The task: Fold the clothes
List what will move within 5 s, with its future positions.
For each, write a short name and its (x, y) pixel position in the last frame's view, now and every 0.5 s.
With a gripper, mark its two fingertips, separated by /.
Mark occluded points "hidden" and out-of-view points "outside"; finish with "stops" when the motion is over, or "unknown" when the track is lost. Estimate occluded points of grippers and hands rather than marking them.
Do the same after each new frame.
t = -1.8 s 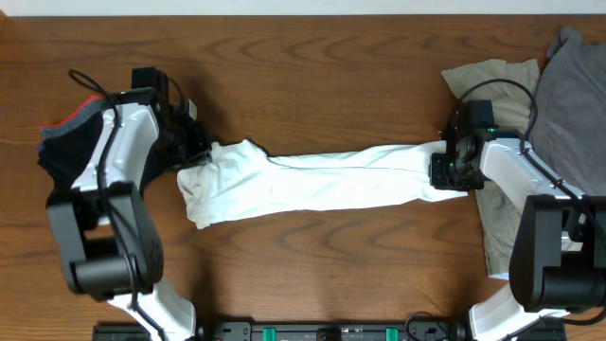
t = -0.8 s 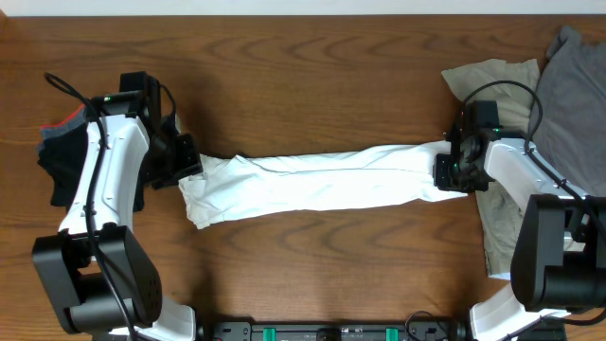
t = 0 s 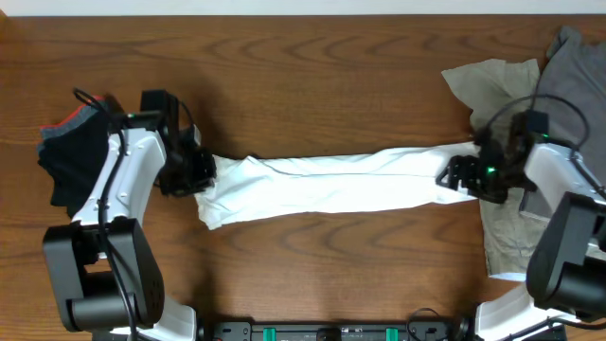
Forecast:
white garment: (335, 184) (337, 184) (336, 183) (334, 183) (303, 179) (310, 179) (312, 179) (313, 179) (313, 178) stops
robot's left gripper: (208, 188)/(214, 186) (211, 186)/(217, 184) (211, 175)/(217, 173) (208, 175)/(213, 173) (172, 175)/(181, 169) (178, 176)/(197, 166) (179, 176)/(197, 166) (173, 165)/(196, 154) (173, 172)/(195, 161) (187, 171)/(208, 162) (195, 174)/(216, 166)
robot's right gripper: (439, 181)/(468, 191) (440, 173)/(466, 180) (460, 158)/(491, 166) (464, 164)/(497, 171) (460, 164)/(495, 172) (428, 167)/(459, 169) (424, 168)/(458, 169) (421, 169)/(436, 169) (464, 166)/(464, 166) (422, 146)/(422, 146) (344, 161)/(344, 161)

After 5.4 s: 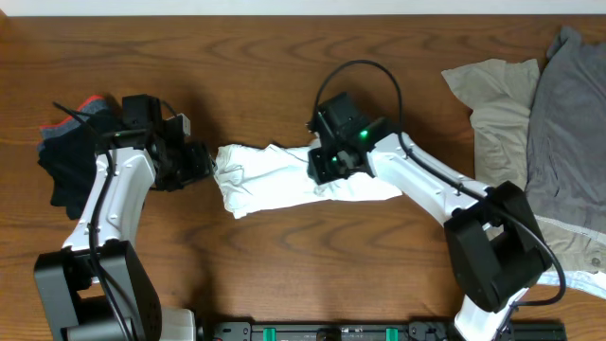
white garment: (305, 176) (305, 176) (305, 176) (301, 176) (300, 177) (299, 177) (278, 175) (251, 173) (270, 175) (285, 176) (298, 177)
robot's left gripper: (195, 174)/(217, 166) (194, 176)/(218, 168) (195, 177)/(223, 167) (195, 179)/(224, 168) (195, 183)/(225, 171) (205, 192)/(236, 178) (233, 188)/(234, 187) (185, 157)/(185, 157) (251, 160)/(252, 160) (292, 167)/(294, 167) (307, 164)/(308, 164)
robot's right gripper: (307, 172)/(320, 168) (298, 172)/(314, 167) (329, 155)/(345, 151) (296, 171)/(308, 166) (291, 166)/(307, 160) (305, 137)/(324, 130) (326, 146)/(345, 140) (362, 148)/(381, 145) (365, 154)/(384, 151) (368, 159)/(388, 156) (370, 159)/(390, 156)

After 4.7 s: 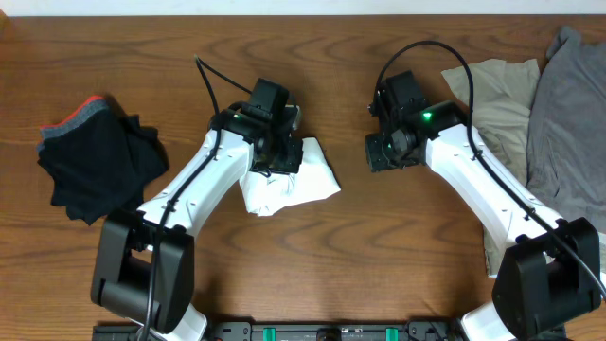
white garment: (287, 176) (306, 177) (306, 175) (307, 173) (307, 174) (309, 176) (313, 177) stops
robot's left gripper: (294, 163)/(296, 163) (317, 167)/(318, 167) (333, 175)/(352, 183) (255, 122)/(278, 126) (239, 140)/(261, 138) (279, 167)/(299, 167) (280, 168)/(300, 168) stops
robot's right gripper: (370, 159)/(389, 156) (370, 159)/(390, 156) (372, 158)/(392, 156) (343, 154)/(360, 150) (293, 181)/(304, 175) (312, 185)/(324, 179) (365, 178)/(380, 175) (327, 138)/(339, 134) (303, 168)/(312, 163) (338, 157)/(352, 153) (356, 163)/(370, 160)

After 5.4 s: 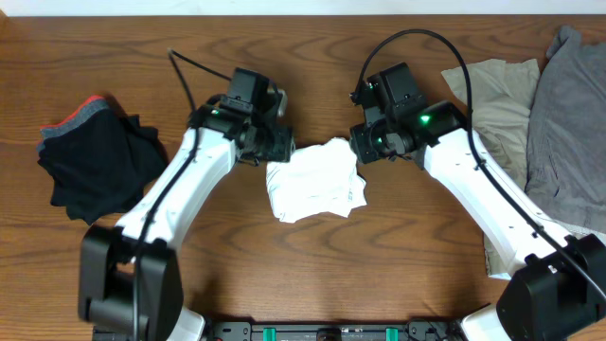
white garment: (316, 181) (316, 182) (316, 183) (320, 187) (328, 189) (336, 192) (337, 192) (341, 197) (276, 166) (169, 136) (122, 140)
robot's left gripper: (273, 144)/(295, 147) (272, 133)/(294, 135) (283, 158)/(303, 160) (285, 167)/(305, 169) (283, 195)/(284, 195) (272, 162)/(301, 162) (299, 160)/(327, 165) (327, 181)/(333, 182) (275, 161)/(276, 161) (147, 126)/(148, 125) (87, 132)/(89, 132)
robot's right gripper: (351, 146)/(367, 141) (319, 182)/(332, 177) (326, 201)/(339, 196) (352, 206)/(368, 199) (373, 180)/(389, 174) (376, 173)/(395, 165) (372, 160)/(394, 149) (372, 161)/(394, 150) (374, 162)/(395, 151) stops

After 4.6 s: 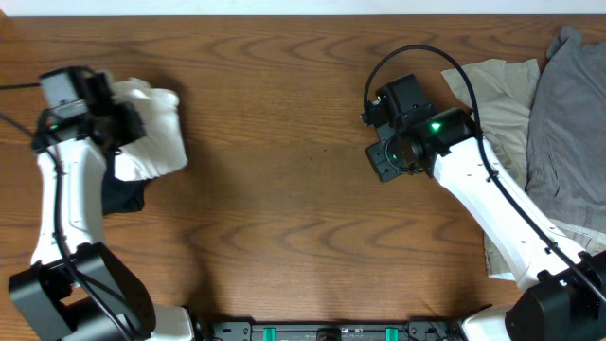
white garment: (147, 131) (116, 142) (94, 149) (91, 150) (92, 153) (91, 156) (89, 155) (93, 158) (92, 156) stops
robot's left gripper: (128, 123)/(129, 123) (77, 137)/(79, 137) (39, 179)/(59, 155) (41, 120)/(42, 119) (68, 142)/(69, 141) (64, 146)/(74, 135) (71, 110)/(88, 98) (118, 142)/(131, 126) (117, 110)/(151, 96) (184, 130)/(230, 131) (166, 150)/(218, 154)
robot's right gripper: (374, 164)/(396, 153) (375, 166)/(397, 155) (377, 171)/(399, 159) (377, 170)/(399, 159) (377, 172)/(400, 161) (378, 174)/(401, 163) (378, 173)/(401, 161) (377, 173)/(401, 161) (388, 151)/(422, 143) (413, 133)/(461, 135) (435, 150)/(487, 151)

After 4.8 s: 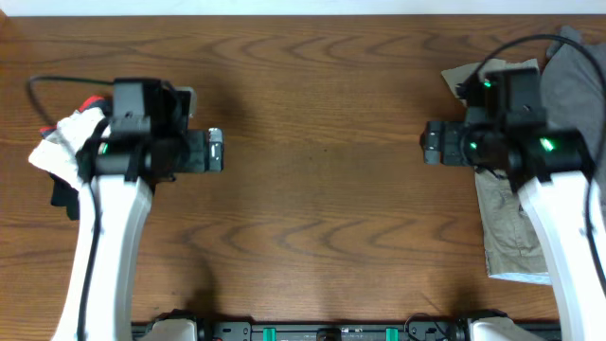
robot's left gripper: (174, 146)/(222, 147) (167, 182)/(219, 187) (166, 185)/(219, 190) (166, 185)/(219, 190) (167, 185)/(220, 190) (167, 185)/(220, 190) (167, 185)/(220, 190) (167, 185)/(220, 190) (171, 214)/(222, 220) (178, 190)/(227, 198) (178, 189)/(228, 197)
robot's right gripper: (423, 139)/(471, 141) (436, 195)/(489, 200) (440, 237)/(491, 249) (453, 206)/(504, 216) (453, 185)/(503, 190) (446, 188)/(495, 191) stops

